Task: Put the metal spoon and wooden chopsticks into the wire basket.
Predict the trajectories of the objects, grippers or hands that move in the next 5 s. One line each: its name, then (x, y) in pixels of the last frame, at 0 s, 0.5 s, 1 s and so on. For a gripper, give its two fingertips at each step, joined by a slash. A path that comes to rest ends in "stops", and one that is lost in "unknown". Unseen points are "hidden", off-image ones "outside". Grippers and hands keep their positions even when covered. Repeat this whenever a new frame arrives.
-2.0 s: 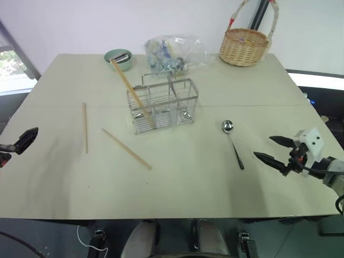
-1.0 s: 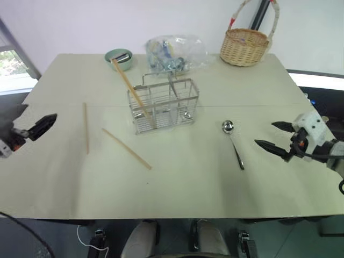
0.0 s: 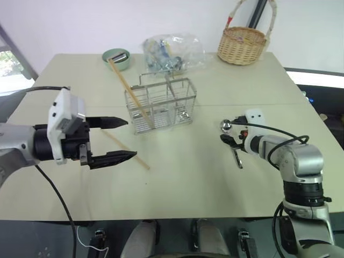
metal spoon: (231, 143) (226, 141) (233, 69) (171, 39) (168, 90) (164, 94) (166, 94) (172, 94) stops
wooden chopstick: (84, 129) (77, 132) (76, 133) (76, 133) (71, 134) (71, 134) (73, 134) (78, 130) stops
wooden chopstick: (125, 149) (119, 150) (118, 151) (118, 151) (114, 152) (114, 152) (116, 151) (120, 150) stops
left gripper: (138, 153)/(128, 123) (140, 146)/(131, 116) (137, 132)/(125, 104) (131, 118)/(115, 94) (124, 114)/(105, 89) (119, 105)/(99, 82) (117, 97)/(96, 73) (62, 85)/(51, 83) (72, 101)/(59, 101) (85, 113)/(67, 113) (88, 120)/(69, 123)
right gripper: (220, 137)/(231, 123) (220, 141)/(224, 127) (230, 68)/(234, 66) (167, 33)/(171, 31) (157, 58)/(171, 56) (181, 33)/(203, 30) (217, 66)/(226, 42) (205, 125)/(211, 98) (201, 139)/(206, 110) (200, 141)/(207, 112) (204, 137)/(213, 110)

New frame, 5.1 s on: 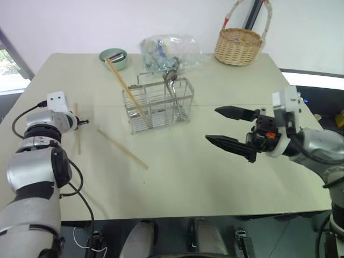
wooden chopstick: (77, 129) (89, 92) (103, 46) (128, 45) (139, 67) (148, 85) (148, 85) (148, 85) (149, 85) (149, 85) (152, 86)
left gripper: (89, 121)/(70, 125) (97, 81)/(83, 83) (106, 30)/(98, 31) (131, 11)/(125, 11) (144, 38)/(129, 36) (153, 58)/(129, 54) (116, 66)/(93, 65) (80, 75)/(57, 76) (100, 108)/(79, 113) (120, 129)/(102, 137) (114, 132)/(103, 136)
right gripper: (205, 136)/(214, 110) (208, 132)/(218, 105) (212, 127)/(222, 100) (215, 119)/(226, 92) (218, 107)/(230, 81) (217, 97)/(231, 74) (213, 109)/(223, 83) (208, 121)/(214, 93) (205, 142)/(209, 112) (203, 159)/(206, 128) (202, 159)/(206, 130)

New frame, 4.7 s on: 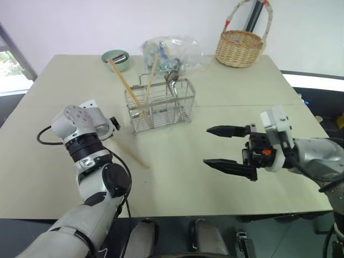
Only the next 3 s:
wooden chopstick: (124, 148) (118, 153) (90, 140) (110, 68) (133, 41) (148, 74) (143, 84)
left gripper: (119, 128)/(101, 137) (111, 135)/(105, 136) (79, 124)/(75, 126) (97, 46)/(93, 47) (126, 14)/(122, 14) (153, 42)/(141, 37) (138, 54)/(114, 35)
right gripper: (203, 161)/(206, 130) (202, 159)/(206, 130) (206, 157)/(209, 127) (208, 135)/(216, 109) (211, 119)/(223, 95) (212, 112)/(226, 89) (212, 112)/(225, 89)

